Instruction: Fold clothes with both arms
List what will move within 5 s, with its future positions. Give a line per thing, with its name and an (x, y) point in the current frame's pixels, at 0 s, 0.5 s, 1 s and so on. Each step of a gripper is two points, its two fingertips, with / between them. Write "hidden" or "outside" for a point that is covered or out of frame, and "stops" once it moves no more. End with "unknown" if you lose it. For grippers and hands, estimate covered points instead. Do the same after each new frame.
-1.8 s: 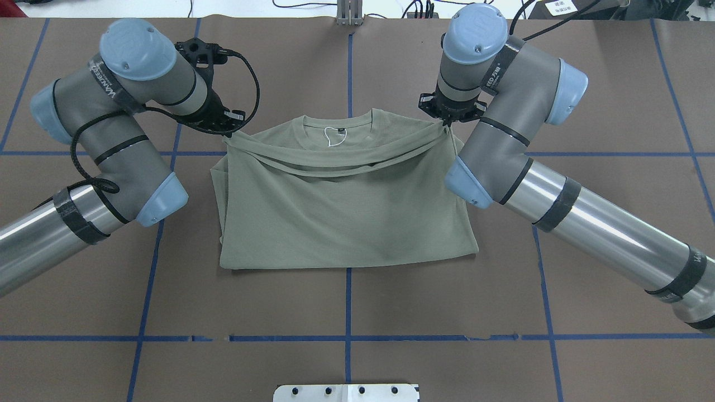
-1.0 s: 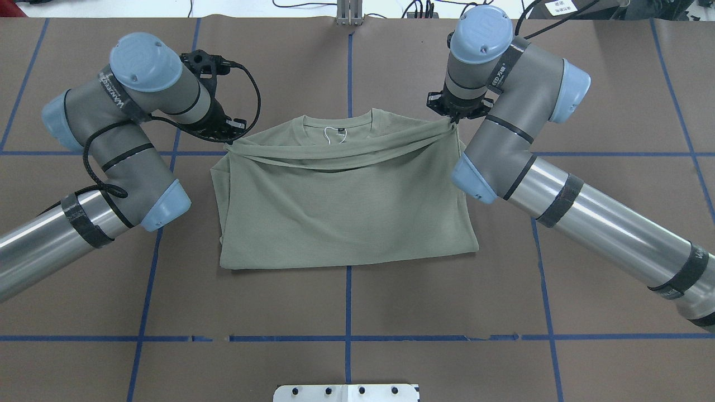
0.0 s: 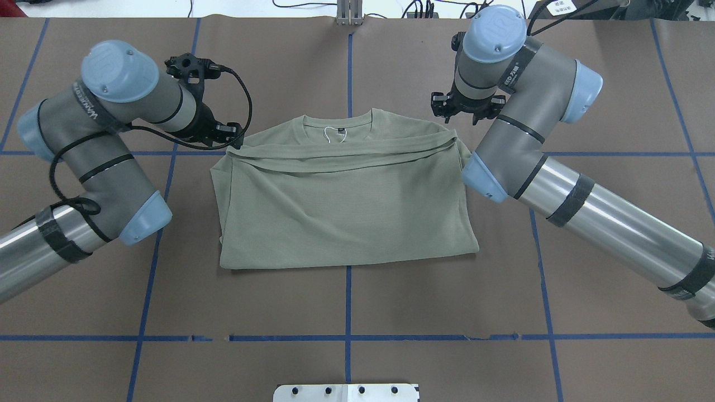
olive green T-shirt: (346, 195) (346, 195) (346, 195) (344, 195) (339, 194) (333, 193) (315, 183) (283, 164) (277, 149) stops
robot's left gripper: (214, 143)/(237, 146) (196, 206)/(236, 208) (209, 250)/(247, 249) (212, 253)/(246, 252) (233, 255)/(237, 254) (223, 251)/(224, 251) (175, 175)/(176, 175) (176, 93)/(177, 94) (189, 58)/(191, 59) (164, 55)/(190, 64) (151, 65)/(185, 77)
robot's right gripper: (450, 120)/(472, 121) (465, 126)/(506, 125) (467, 127)/(509, 126) (467, 127)/(509, 126) (467, 127)/(509, 126) (468, 128)/(509, 127) (467, 129)/(508, 127) (465, 128)/(507, 127) (459, 129)/(500, 128) (409, 137)/(450, 142) (370, 172)/(405, 186)

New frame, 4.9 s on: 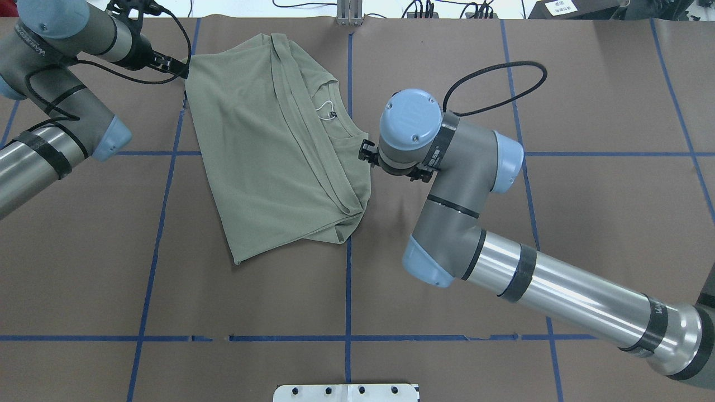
olive green T-shirt: (277, 148) (277, 148) (277, 148) (277, 148) (280, 152) (304, 181) (325, 211) (327, 217) stops
robot's left gripper: (152, 62)/(186, 74) (149, 68)/(183, 80) (148, 69)/(182, 81) (147, 70)/(181, 82) (148, 72)/(182, 84) stops
robot's right gripper: (376, 161)/(413, 174) (364, 186)/(392, 199) (360, 190)/(382, 201) (365, 195)/(368, 197) (367, 198)/(368, 199) (394, 249)/(395, 250) (403, 295)/(404, 295) (398, 292)/(419, 298) (365, 238)/(410, 240) (337, 226)/(377, 223) (346, 233)/(368, 231)

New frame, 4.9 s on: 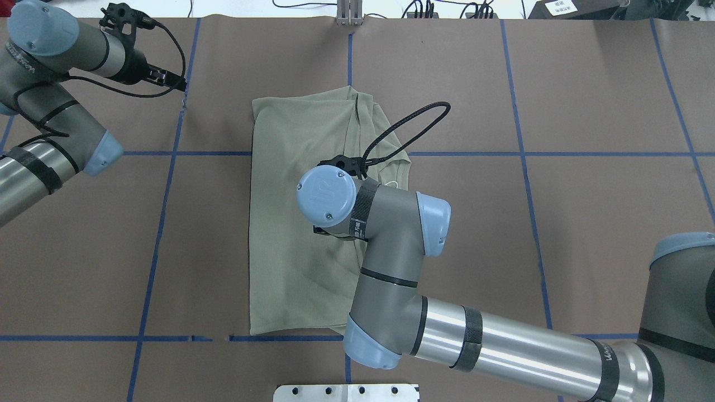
robot's left gripper: (151, 76)/(184, 87) (151, 76)/(184, 87) (152, 77)/(185, 88) (152, 78)/(186, 90) (154, 80)/(187, 91) (155, 81)/(188, 92) (156, 82)/(189, 93) (162, 96)/(195, 101) (181, 177)/(214, 174) (216, 258)/(251, 249) (234, 304)/(271, 294)
robot's right gripper: (345, 231)/(369, 229) (347, 236)/(367, 234) (356, 237)/(359, 237) (363, 237)/(363, 237) (396, 242)/(396, 242) (407, 234)/(407, 234) (396, 229)/(418, 225) (392, 227)/(437, 226) (402, 238)/(444, 249) (403, 241)/(444, 256) (403, 243)/(443, 258)

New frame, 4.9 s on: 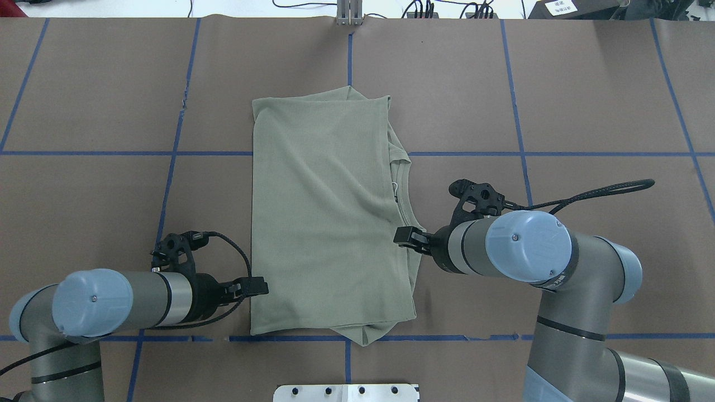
robot's left gripper: (229, 296)/(266, 286) (244, 311)/(283, 301) (249, 319)/(284, 310) (252, 321)/(285, 313) (268, 318)/(275, 316) (273, 317)/(274, 317) stops
robot's right gripper: (403, 242)/(443, 257) (402, 244)/(443, 259) (402, 245)/(443, 260) (402, 245)/(443, 260) (400, 253)/(440, 271) (394, 278)/(431, 304) (387, 291)/(421, 315) (383, 292)/(412, 313) (388, 296)/(407, 309) (396, 301)/(401, 304) (398, 298)/(401, 300)

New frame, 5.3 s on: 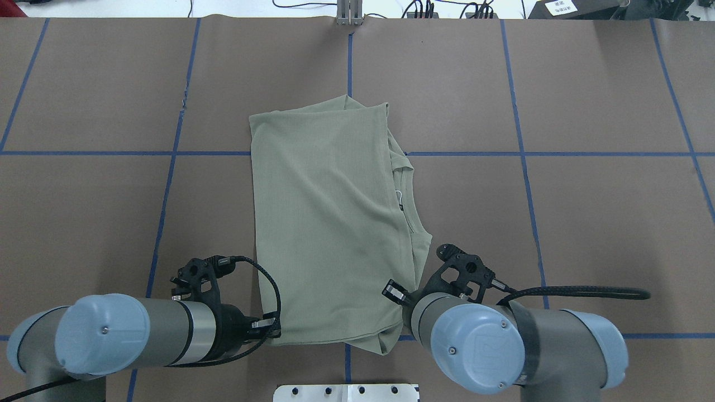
olive green T-shirt: (334, 226) (340, 249) (342, 251) (342, 233) (344, 230) (344, 227) (344, 221) stops
robot's left gripper: (277, 329)/(278, 328) (260, 355)/(261, 355) (272, 310)/(273, 309) (265, 227)/(266, 227) (266, 211)/(268, 211) (269, 208)/(270, 208) (264, 195)/(265, 195) (251, 188)/(272, 189) (216, 158)/(257, 164) (212, 155)/(252, 162) (212, 155)/(252, 162)
robot's right gripper: (406, 300)/(409, 303) (432, 325)/(436, 328) (419, 289)/(423, 291) (399, 224)/(402, 226) (390, 197)/(393, 198) (385, 187)/(388, 189) (390, 175)/(393, 177) (377, 170)/(396, 178) (346, 185)/(387, 201) (339, 225)/(380, 234) (348, 225)/(388, 232)

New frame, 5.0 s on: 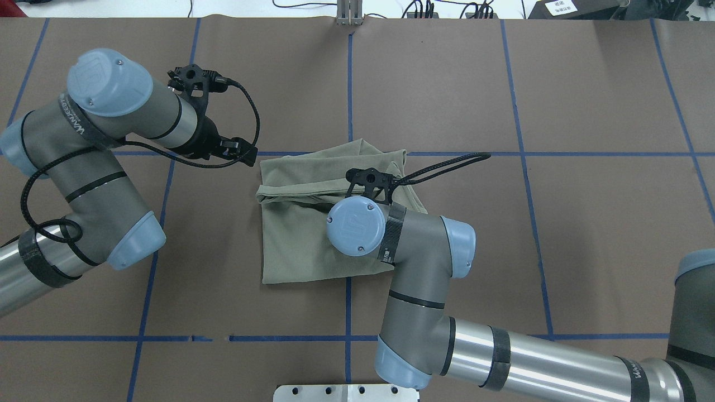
olive green T-shirt: (343, 216) (343, 216) (343, 216) (343, 216) (343, 216) (343, 216) (334, 203) (323, 190) stops
robot's left gripper: (212, 155)/(252, 162) (211, 155)/(251, 162) (211, 155)/(251, 162) (212, 158)/(252, 163) (238, 195)/(278, 198) (251, 201)/(291, 205) (246, 173)/(284, 175) (224, 121)/(263, 122) (225, 111)/(264, 113) (155, 96)/(195, 107) (0, 67)/(44, 90)
robot's right gripper: (347, 225)/(388, 232) (357, 199)/(397, 205) (371, 146)/(409, 152) (375, 108)/(414, 114) (375, 106)/(416, 111) (380, 107)/(420, 113) (380, 108)/(421, 113) (381, 110)/(422, 115) (389, 106)/(430, 112) (467, 85)/(510, 85) (623, 93)/(669, 82)

